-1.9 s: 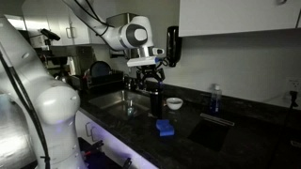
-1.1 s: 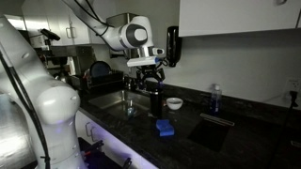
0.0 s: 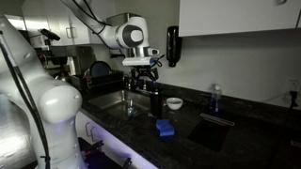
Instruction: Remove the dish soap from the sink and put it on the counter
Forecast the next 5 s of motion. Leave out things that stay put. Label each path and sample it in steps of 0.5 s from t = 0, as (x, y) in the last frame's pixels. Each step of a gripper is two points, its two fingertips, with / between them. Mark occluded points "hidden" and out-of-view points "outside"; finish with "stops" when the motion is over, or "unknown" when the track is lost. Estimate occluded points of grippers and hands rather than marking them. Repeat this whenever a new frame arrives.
gripper: (154, 86)/(140, 86) (137, 87)/(123, 85) (126, 86)/(113, 83) (123, 94)/(110, 92) (130, 107)/(117, 105) (131, 103)/(118, 103) (136, 103)/(124, 104) (140, 107)/(128, 109) (141, 105)/(129, 107) stops

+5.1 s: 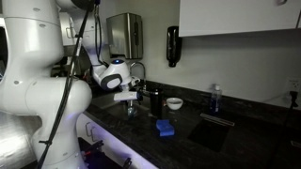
blue dish soap bottle: (131, 109) (133, 108) (133, 108) (132, 109) (132, 109) (132, 108) (134, 107) (133, 107) (133, 107) (138, 103) (144, 97)
gripper: (140, 104)/(128, 105) (137, 102)/(126, 102) (140, 108)/(129, 108) (132, 107)/(120, 107) (138, 109)/(126, 110) (138, 102)/(127, 104) (139, 101)/(133, 103) (138, 101)/(131, 102) (136, 100)/(130, 102) (140, 96)/(134, 99) (145, 90)/(139, 92)

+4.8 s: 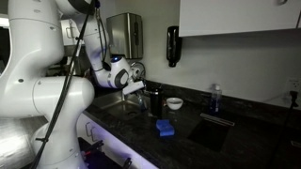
blue dish soap bottle: (141, 100) (149, 93) (156, 88) (163, 90) (169, 92) (171, 95) (172, 96) stops
small white bowl: (174, 103) (174, 103) (175, 103) (179, 105) (183, 106) (185, 106) stops
gripper: (143, 92)/(137, 95) (147, 85)/(142, 87) (158, 77)/(152, 79) (165, 76)/(159, 79) (171, 78)/(165, 81) (172, 82)/(166, 84) (175, 83)/(168, 85) (176, 83)/(165, 84) (175, 82)/(163, 83) (182, 81)/(170, 84) (180, 77)/(168, 81)

